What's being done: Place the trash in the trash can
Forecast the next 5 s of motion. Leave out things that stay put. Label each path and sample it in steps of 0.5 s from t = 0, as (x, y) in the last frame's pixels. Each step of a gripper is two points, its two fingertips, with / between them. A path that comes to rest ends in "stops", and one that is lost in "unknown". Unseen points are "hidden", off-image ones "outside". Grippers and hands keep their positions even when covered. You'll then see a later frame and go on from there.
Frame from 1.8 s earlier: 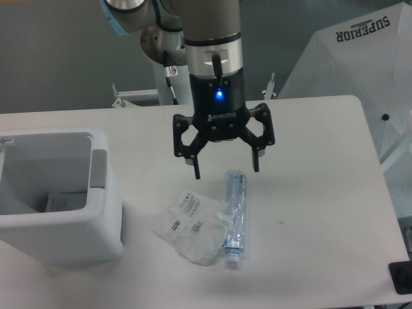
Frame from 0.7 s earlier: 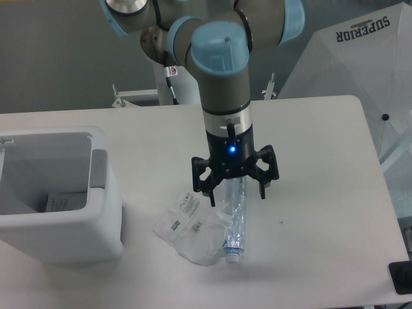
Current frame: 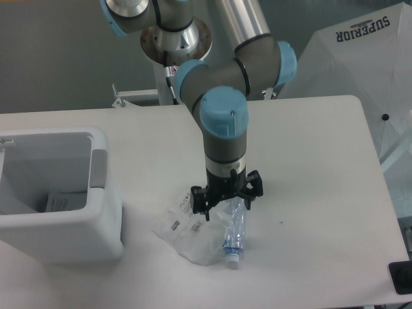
white plastic wrapper: (194, 227) (194, 227) (194, 227) (192, 226) (189, 225) (185, 223) (184, 221) (193, 238) (199, 245) (183, 209) (111, 172)
gripper: (246, 207)/(209, 217) (242, 215)/(209, 227) (237, 216)/(203, 229) (234, 216)/(201, 229) (231, 218)/(204, 228) (215, 223)/(213, 225) (210, 223)/(210, 223) (212, 226)/(212, 226) (212, 222)/(212, 222) (187, 171)/(187, 171) (107, 118)/(107, 118)

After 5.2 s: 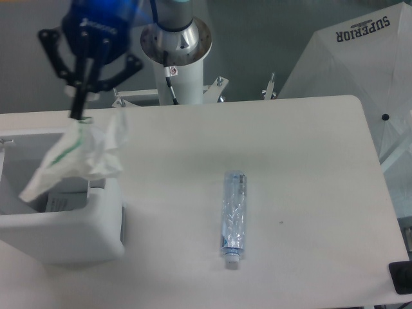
white plastic wrapper: (79, 155) (39, 150) (37, 159) (42, 163) (48, 173) (55, 195) (71, 203) stops
gripper: (73, 118)/(73, 118) (27, 110)/(27, 110) (28, 122)/(28, 122) (33, 134)/(33, 134) (42, 151)/(42, 151) (78, 160)/(20, 146) (210, 200)/(158, 206) (274, 242)/(228, 251) (275, 258)/(236, 263) (270, 253)/(233, 255) (256, 250)/(219, 250)

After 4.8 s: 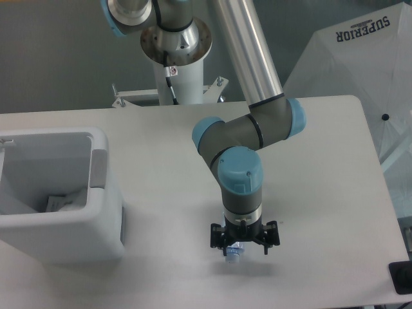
clear plastic bottle: (234, 216) (234, 216) (234, 216) (234, 216) (234, 216) (234, 216) (234, 216) (234, 216) (235, 217) (241, 219) (249, 221)
gripper: (265, 251)/(228, 252) (246, 248)/(210, 248) (248, 247)/(212, 246) (251, 247)/(216, 246) (251, 248)/(216, 247) (250, 247)/(217, 246) (248, 247)/(220, 246) (247, 248)/(222, 247) (247, 248)/(223, 247) (251, 246)/(227, 246) (273, 237)/(245, 239)

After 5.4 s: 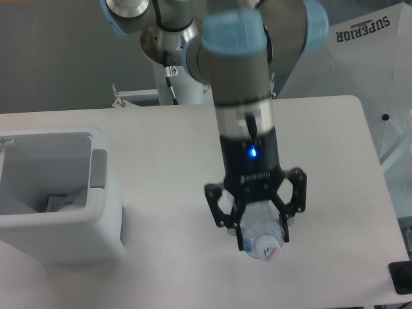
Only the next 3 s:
clear plastic bottle: (257, 223) (161, 190) (79, 179) (26, 177) (25, 179) (40, 195) (73, 189)
gripper: (283, 238)/(245, 246) (201, 198)/(152, 202) (46, 207)/outside (6, 206)/outside (16, 207)/outside (26, 212)/outside (39, 201)/outside

